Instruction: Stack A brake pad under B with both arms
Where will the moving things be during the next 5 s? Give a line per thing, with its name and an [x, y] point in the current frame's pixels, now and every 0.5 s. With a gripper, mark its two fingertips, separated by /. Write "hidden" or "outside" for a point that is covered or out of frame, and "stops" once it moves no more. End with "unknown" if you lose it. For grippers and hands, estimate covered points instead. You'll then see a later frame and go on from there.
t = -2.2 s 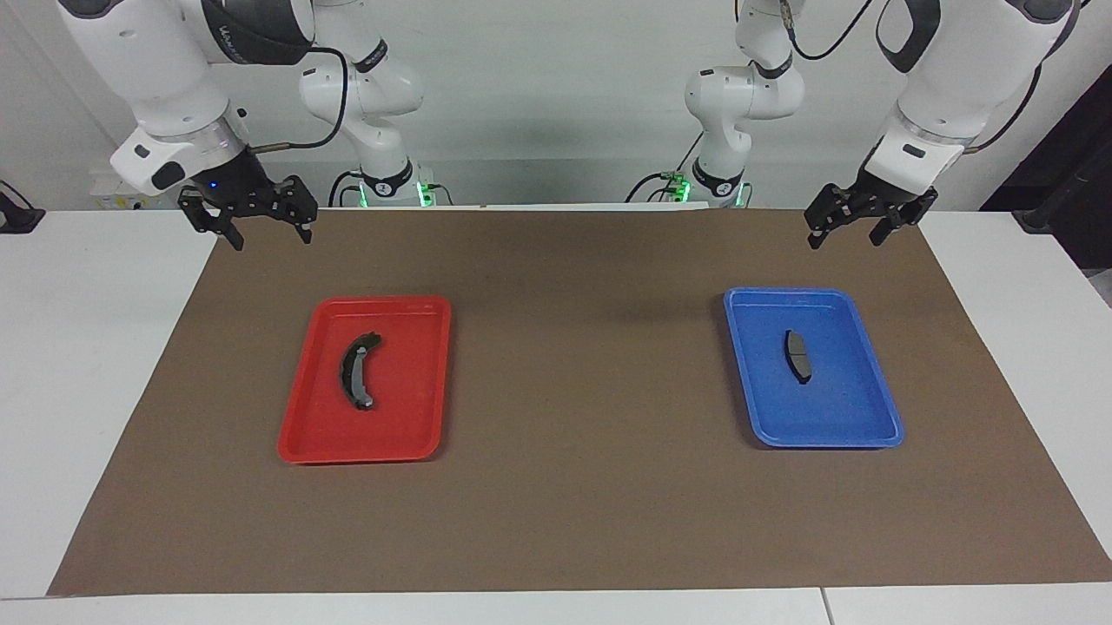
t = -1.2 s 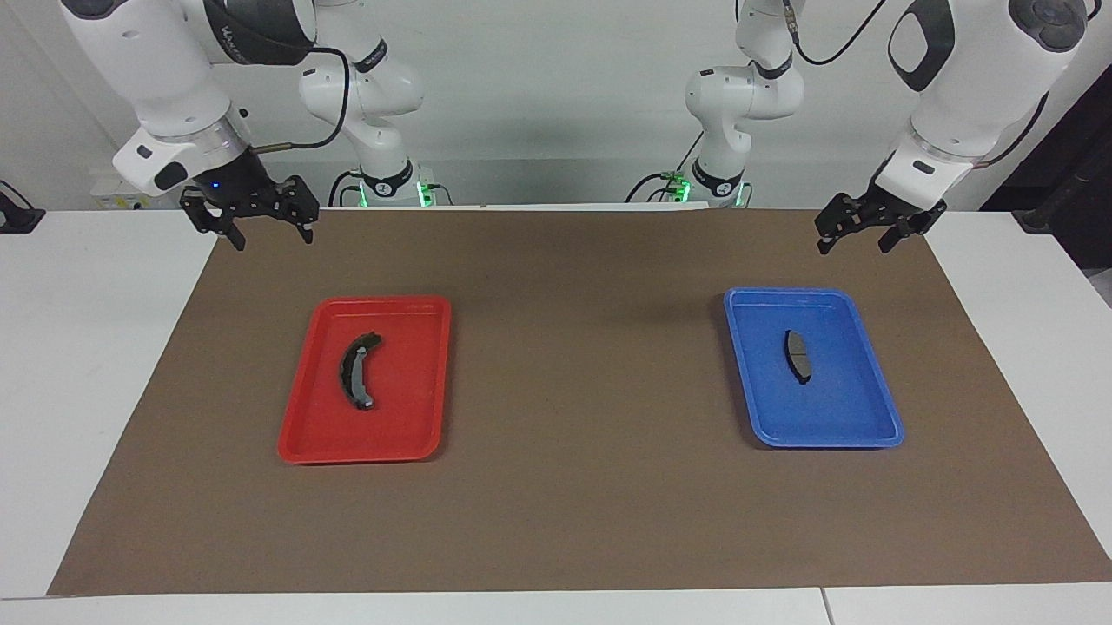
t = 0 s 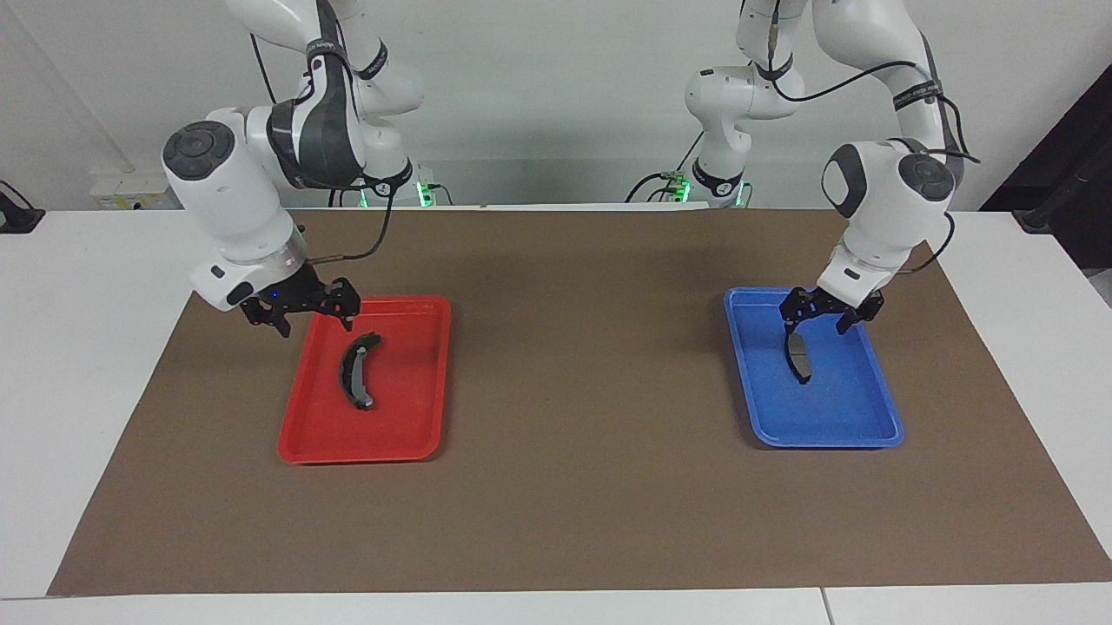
small dark brake pad: [798, 356] [798, 356] [798, 356] [799, 356] [801, 355] [809, 350] [772, 343] [667, 326] [596, 329] [569, 349] [557, 354]
long curved brake pad: [358, 370] [358, 370] [358, 370] [358, 370] [358, 370] [358, 370] [358, 369] [352, 364] [319, 347] [289, 333] [285, 332]
robot's left gripper: [792, 331]/[840, 330] [785, 350]/[831, 350] [778, 357]/[822, 357] [789, 359]/[809, 359] [790, 358]/[809, 358] [807, 346]/[829, 347] [757, 342]/[778, 340] [652, 322]/[673, 319] [582, 330]/[603, 328] [554, 357]/[573, 355] [545, 359]/[564, 357]
robot's right gripper: [290, 333]/[348, 328] [312, 357]/[363, 353] [330, 377]/[373, 374] [335, 379]/[373, 375] [335, 378]/[370, 374] [337, 378]/[368, 374] [342, 378]/[364, 375] [340, 372]/[362, 369] [303, 349]/[328, 346] [275, 331]/[301, 328] [275, 331]/[301, 328]

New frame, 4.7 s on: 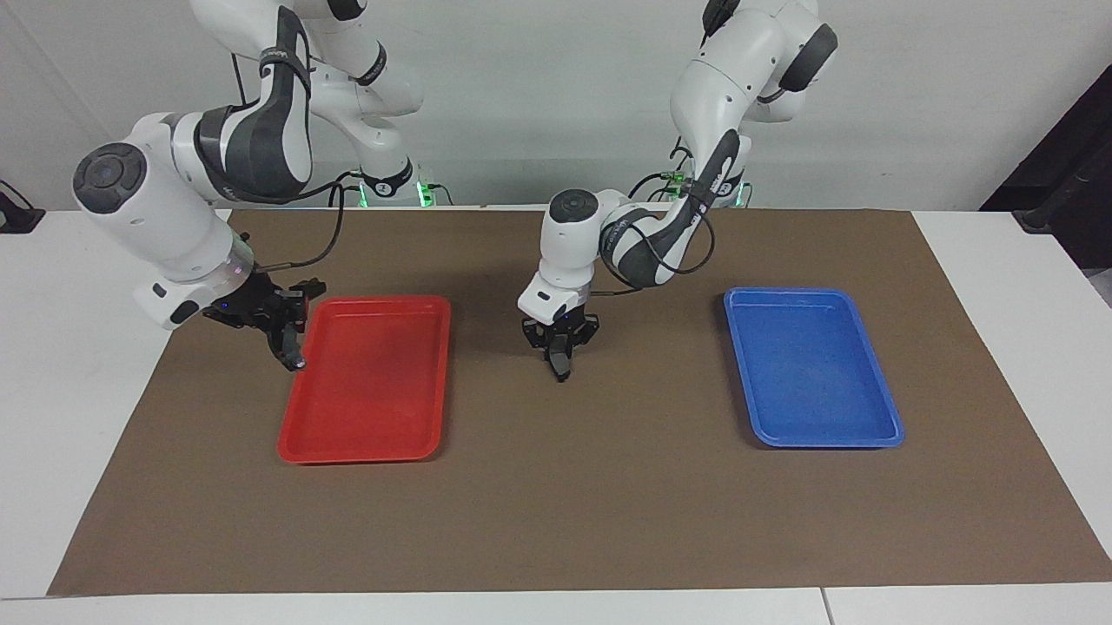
long curved brake pad: [285, 332] [285, 332] [287, 331] [318, 330] [428, 329] [488, 339] [542, 347] [550, 347] stops
robot's left gripper: [547, 360]/[566, 358] [544, 359]/[565, 357] [540, 360]/[578, 356] [580, 359]/[629, 348] [665, 314]/[720, 305] [792, 266]/[852, 259] [834, 244]/[894, 237] [836, 251]/[892, 244] [827, 254]/[883, 247] stops
robot's right gripper: [274, 331]/[300, 328] [275, 331]/[301, 328] [275, 331]/[301, 328] [299, 332]/[325, 327] [417, 333]/[442, 327] [496, 357]/[518, 352] [516, 353]/[537, 347] [532, 352]/[553, 347] stops

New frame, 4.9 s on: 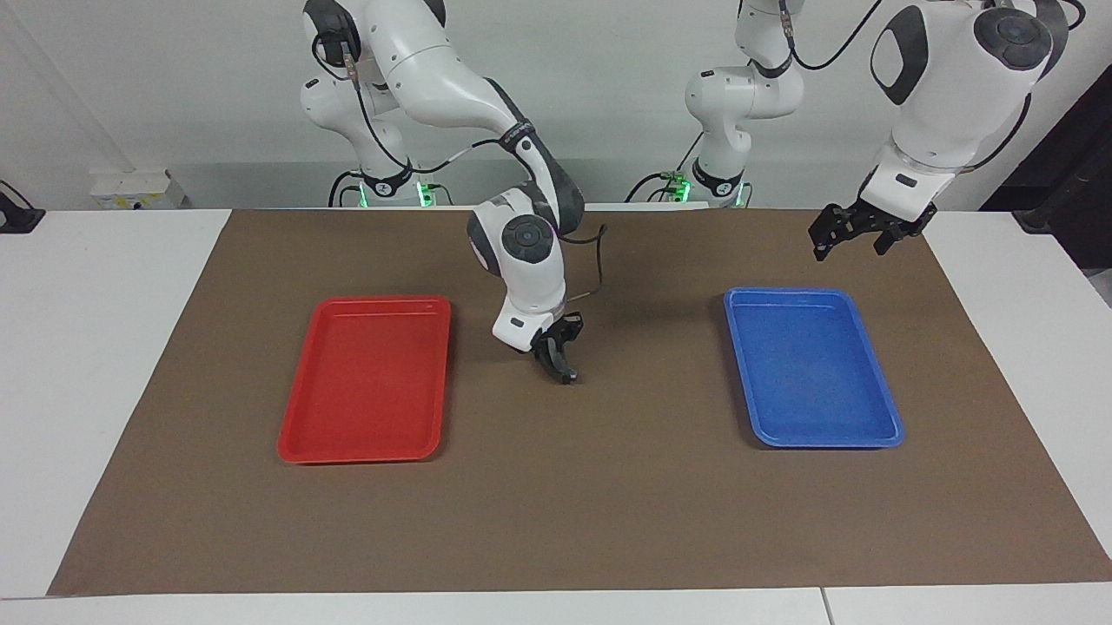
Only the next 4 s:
robot's right gripper: [538, 356]/[558, 351] [538, 357]/[558, 352] [539, 356]/[560, 351] [525, 350]/[572, 340] [414, 331]/[469, 329] [301, 271]/[358, 275] [245, 253]/[304, 258] [227, 252]/[286, 258] [222, 246]/[280, 251]

